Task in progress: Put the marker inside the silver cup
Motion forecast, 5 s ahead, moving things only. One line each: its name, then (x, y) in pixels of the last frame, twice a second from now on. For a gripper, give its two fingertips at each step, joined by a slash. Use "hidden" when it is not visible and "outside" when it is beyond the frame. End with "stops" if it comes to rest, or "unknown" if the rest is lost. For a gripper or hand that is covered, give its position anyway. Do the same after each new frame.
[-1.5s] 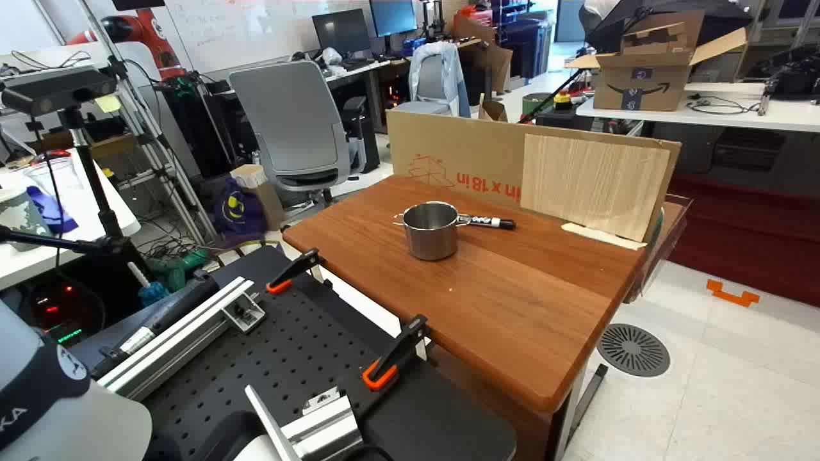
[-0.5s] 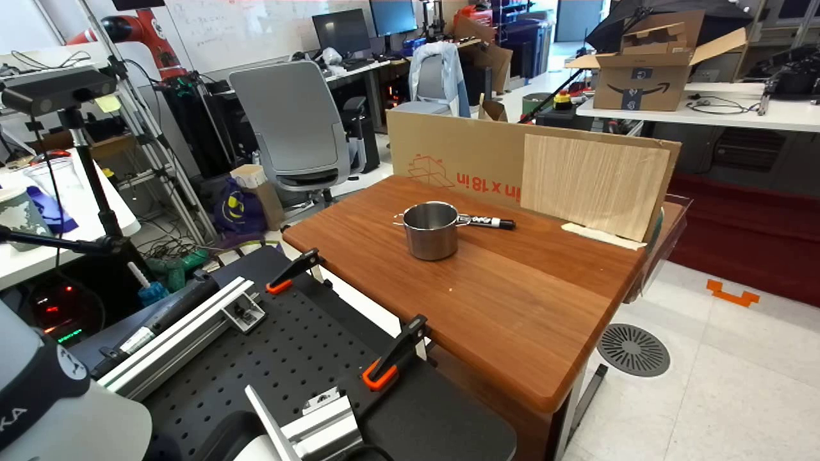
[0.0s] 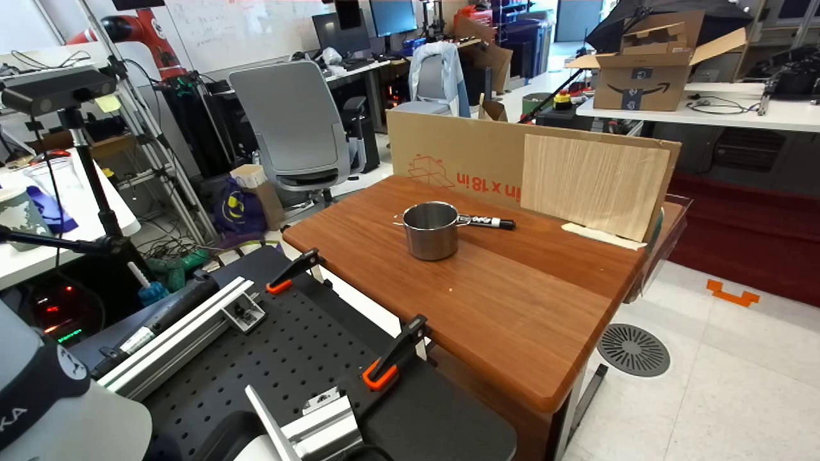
black and white Expo marker: (483, 222) (483, 222) (483, 222) (483, 222) (483, 222) (483, 222) (483, 222) (484, 219) (483, 214) (476, 205) (475, 174)
gripper: (353, 30)/(336, 6) (429, 91)/(427, 61) (468, 134)/(478, 103) (497, 168)/(510, 141) (507, 193)/(519, 171) (507, 210)/(517, 190) (508, 226)/(513, 205) (508, 228)/(506, 210) (508, 218)/(507, 213) (501, 214)/(500, 209) (499, 173)/(498, 168)

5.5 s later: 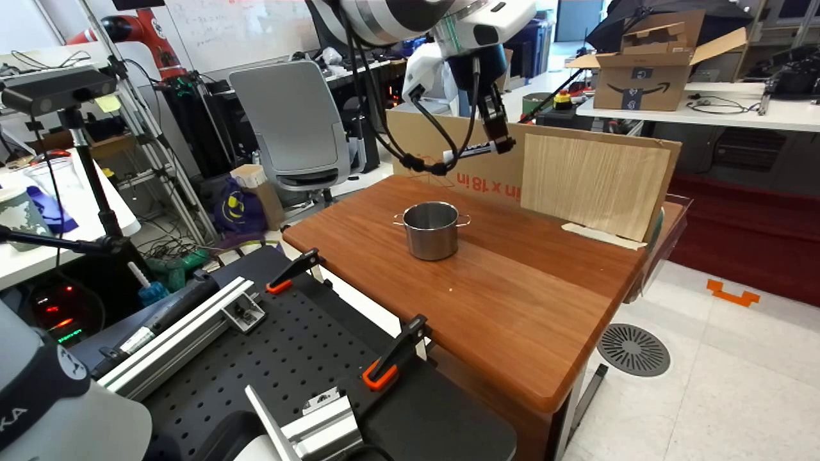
black and white Expo marker: (479, 150) (498, 159) (473, 169) (456, 191) (448, 201) (447, 201) (448, 201) (448, 208) (448, 214) stops
gripper: (505, 151)/(503, 145) (527, 153)/(525, 148) (499, 161)/(497, 156) (480, 184)/(479, 180) (473, 193)/(472, 189) (471, 192)/(470, 189) (472, 186)/(470, 182) (471, 195)/(469, 191) (472, 202)/(470, 198) (470, 205)/(464, 194) (468, 204)/(461, 189)

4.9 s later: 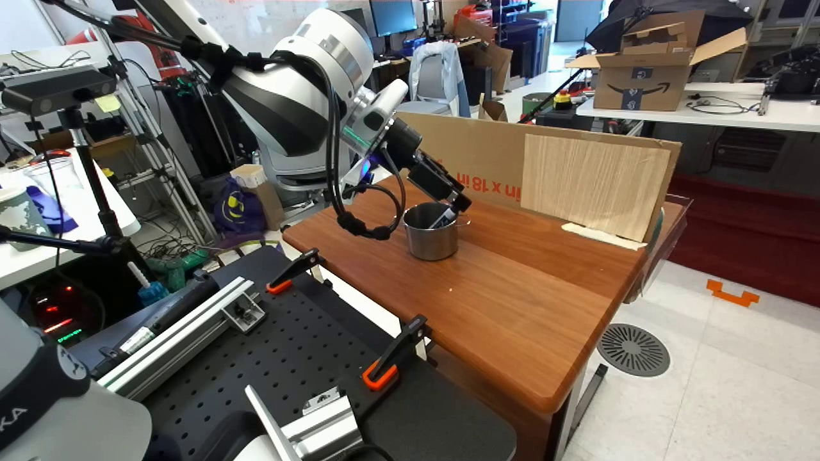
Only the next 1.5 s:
gripper: (467, 204)/(460, 190) (470, 183)/(463, 169) (462, 134)/(453, 118) (458, 132)/(449, 115)

